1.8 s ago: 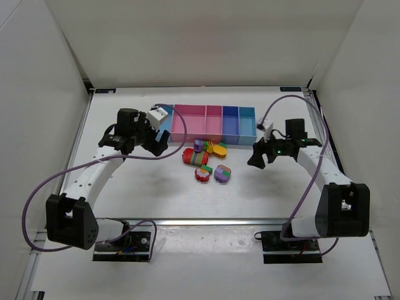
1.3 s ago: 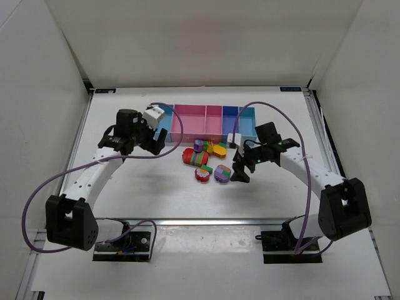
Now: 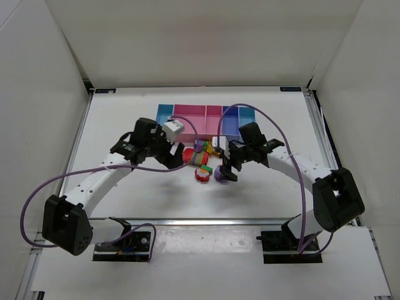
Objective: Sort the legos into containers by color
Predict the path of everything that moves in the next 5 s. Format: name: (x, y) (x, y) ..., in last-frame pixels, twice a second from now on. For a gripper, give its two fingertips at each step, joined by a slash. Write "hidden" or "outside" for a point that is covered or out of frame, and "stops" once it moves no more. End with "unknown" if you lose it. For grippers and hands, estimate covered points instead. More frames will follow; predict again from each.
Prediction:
small green lego brick: (207, 169) hidden hidden hidden (207, 169) hidden hidden hidden (206, 164) (208, 160) (209, 159)
robot's left gripper: (170, 150)/(183, 162) (192, 156)/(208, 169) (192, 164)/(207, 175) (185, 178)/(200, 190) (193, 174)/(207, 186) (195, 169)/(210, 180) (192, 170)/(204, 178) (191, 161)/(202, 174) (194, 157)/(204, 171) (195, 154)/(205, 168) (196, 152)/(206, 166)
robot's right gripper: (218, 178)/(219, 158) (242, 160)/(256, 149) (256, 160)/(272, 151) (259, 163)/(275, 154) (258, 166)/(274, 158) (258, 166)/(274, 159) (257, 167)/(273, 159) (236, 159)/(249, 154) (216, 141)/(228, 138) (204, 150)/(214, 144) (200, 153)/(208, 148)

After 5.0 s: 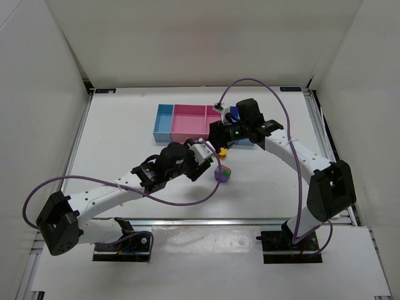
red flower lego: hidden hidden (203, 154) (203, 155) hidden hidden hidden hidden (188, 129) (188, 129) hidden
small green lego brick: (209, 159) (209, 156) (215, 149) (236, 134) (244, 130) (248, 127) (244, 126) (244, 125) (244, 125) (244, 125) hidden
robot's left gripper: (196, 152)/(206, 166) (194, 150)/(205, 163) (195, 147)/(206, 160) (188, 151)/(200, 164) (188, 130)/(201, 140) (182, 118)/(197, 126) (184, 112)/(198, 117) (181, 124)/(194, 125) (178, 122)/(195, 124) (197, 114)/(212, 124) (202, 124)/(215, 135)
robot's right gripper: (200, 152)/(209, 148) (199, 152)/(202, 150) (202, 148)/(205, 147) (231, 128)/(234, 127) (246, 120)/(251, 119) (245, 122)/(250, 121) (239, 121)/(253, 118) (244, 120)/(259, 112) (238, 145)/(248, 133) (238, 158)/(243, 148) (240, 156)/(243, 142)

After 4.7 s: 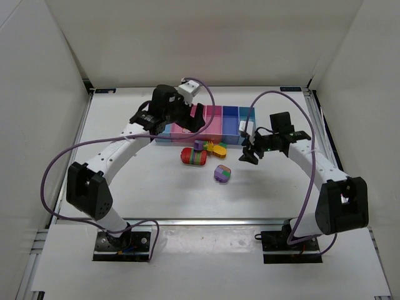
rounded yellow lego: (219, 151) (219, 151) (219, 151) (219, 152) (219, 152) (219, 152) (218, 153) (217, 153) (218, 143) (212, 112) (200, 104)
robot's left gripper: (190, 113)/(205, 123) (210, 135)/(225, 147) (211, 148)/(226, 154) (217, 142)/(229, 148) (217, 144)/(229, 151) (218, 143)/(230, 150) (218, 143)/(225, 147) (218, 144)/(226, 148) (218, 146)/(224, 149) (207, 100)/(215, 100) (192, 93)/(200, 91)
robot's right gripper: (239, 159)/(241, 145) (243, 159)/(249, 147) (256, 155)/(267, 146) (259, 156)/(270, 146) (258, 156)/(270, 147) (258, 157)/(269, 148) (258, 157)/(269, 148) (258, 157)/(269, 148) (257, 157)/(268, 149) (240, 139)/(254, 135) (214, 108)/(226, 112)

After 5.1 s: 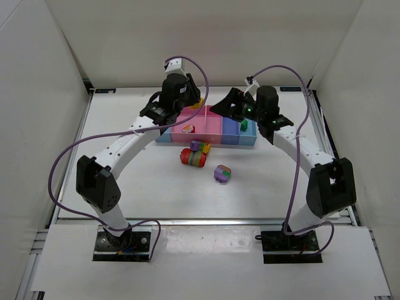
rounded yellow lego: (198, 103) (198, 103) hidden (202, 107) (200, 109) (221, 112) (254, 114) (285, 119) (291, 121) (289, 122) (286, 124)
robot's left gripper: (190, 92)/(198, 90) (190, 92)/(198, 89) (194, 93)/(201, 91) (198, 96)/(206, 94) (197, 91)/(204, 90) (187, 77)/(195, 75) (204, 99)/(211, 99) (234, 113)/(240, 114) (243, 117)/(248, 118) (242, 121)/(252, 125) (242, 111)/(253, 116)
robot's right gripper: (210, 108)/(221, 112) (199, 105)/(207, 107) (196, 105)/(204, 107) (198, 106)/(202, 107) (198, 110)/(201, 110) (212, 116)/(216, 117) (254, 116)/(260, 117) (283, 119)/(289, 121) (288, 122)/(295, 124) (287, 123)/(293, 125) (284, 125)/(290, 127)

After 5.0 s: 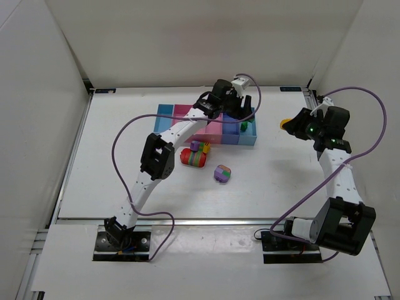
rounded yellow lego: (286, 124) (281, 125) (257, 122) (212, 120) (169, 118) (157, 111) (161, 114) (164, 127) stops
small green lego brick: (251, 120) (246, 133) (242, 133) hidden hidden hidden hidden hidden hidden (242, 133) hidden
robot's left gripper: (242, 112)/(253, 117) (242, 108)/(251, 113) (202, 72)/(220, 76) (112, 67)/(133, 63) (107, 98)/(127, 93) (103, 102)/(122, 95) (104, 102)/(123, 95) (106, 103)/(125, 96) (124, 105)/(144, 106) (148, 122)/(162, 128) (155, 127)/(169, 134)
robot's right gripper: (284, 125)/(290, 127) (282, 125)/(288, 127) (259, 124)/(264, 124) (204, 116)/(207, 113) (168, 121)/(172, 117) (156, 115)/(160, 112) (160, 117)/(165, 113) (159, 119)/(167, 112) (188, 101)/(202, 91) (234, 146)/(244, 131) (235, 167)/(235, 151)

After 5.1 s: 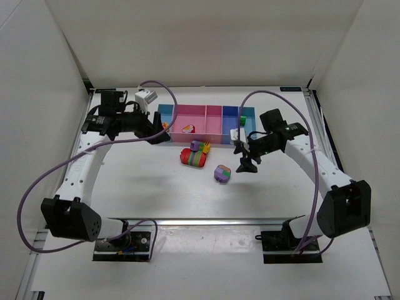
rounded purple multicolor lego stack: (223, 174) (223, 174) (223, 174) (223, 174) (223, 174) (223, 174) (223, 174) (223, 174) (220, 170) (210, 148) (202, 131)
robot's left gripper: (156, 129)/(170, 137) (162, 131)/(174, 139) (162, 128)/(174, 136) (161, 128)/(174, 135) (158, 125)/(171, 130) (158, 125)/(171, 130) (158, 125)/(171, 130) (158, 125)/(171, 130) (160, 127)/(172, 131) (168, 144)/(180, 145) (174, 139)/(186, 137)
robot's right gripper: (236, 171)/(234, 154) (241, 177)/(230, 160) (235, 179)/(221, 163) (230, 174)/(216, 159) (231, 177)/(217, 163) (230, 179)/(215, 165) (229, 180)/(214, 166) (229, 182)/(216, 170) (227, 180)/(216, 170) (211, 159)/(208, 144) (198, 139)/(203, 126)

